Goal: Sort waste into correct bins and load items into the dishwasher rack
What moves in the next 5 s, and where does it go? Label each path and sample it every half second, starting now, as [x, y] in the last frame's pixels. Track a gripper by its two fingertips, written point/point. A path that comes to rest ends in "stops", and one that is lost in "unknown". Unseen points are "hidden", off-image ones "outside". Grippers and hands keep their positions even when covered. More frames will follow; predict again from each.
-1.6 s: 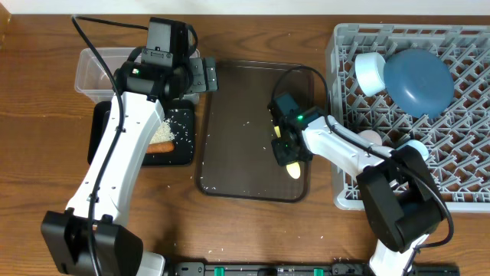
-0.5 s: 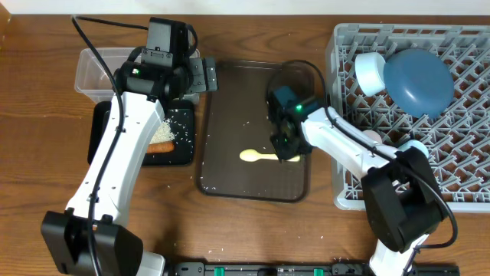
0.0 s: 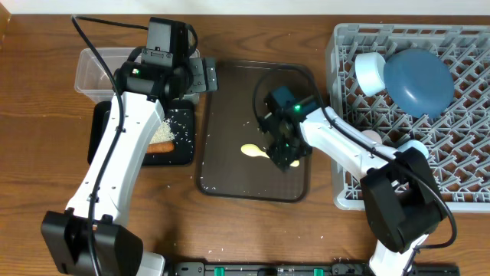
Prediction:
yellow plastic spoon: [267, 155] [269, 150] [272, 144] [273, 140] [273, 140] [270, 140] [265, 140] [305, 135] [349, 125] [366, 107] [362, 100]
robot's right gripper: [278, 166]/[295, 151] [286, 169]/[288, 167] [283, 172]/[287, 169] [269, 135]/[289, 130] [275, 125]/[294, 128] [264, 122]/[273, 124] [263, 126]/[263, 126] [278, 121]/[278, 121] [342, 97]/[342, 97] [367, 79]/[368, 79] [363, 66]/[363, 66]

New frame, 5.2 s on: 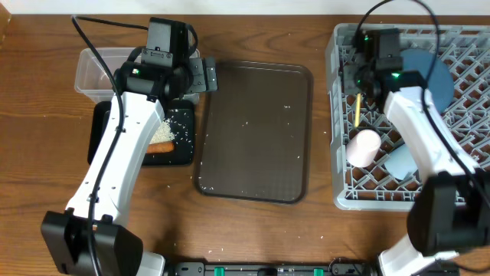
yellow plastic spoon: [358, 99] [348, 87] [344, 82] stops
robot's left gripper: [174, 75]/[212, 72] [174, 75]/[212, 72] [174, 75]/[212, 72] [174, 75]/[212, 72] [174, 75]/[212, 72] [174, 75]/[212, 72] [174, 75]/[212, 72] [174, 75]/[212, 72] [171, 75]/[210, 72] [134, 86]/[179, 88] [134, 147]/[174, 147]
robot's right gripper: [353, 75]/[355, 75] [339, 84]/[371, 80] [348, 113]/[398, 101] [391, 142]/[450, 138] [383, 146]/[432, 147] [363, 158]/[406, 157] stops

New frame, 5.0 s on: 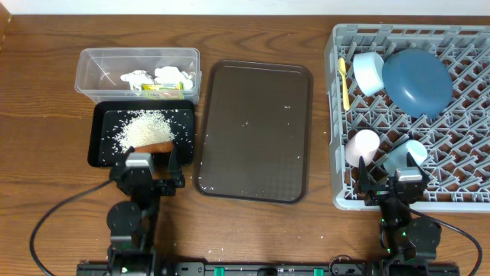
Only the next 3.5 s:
robot's left gripper: [134, 147]/[174, 147] [134, 154]/[174, 154] stops

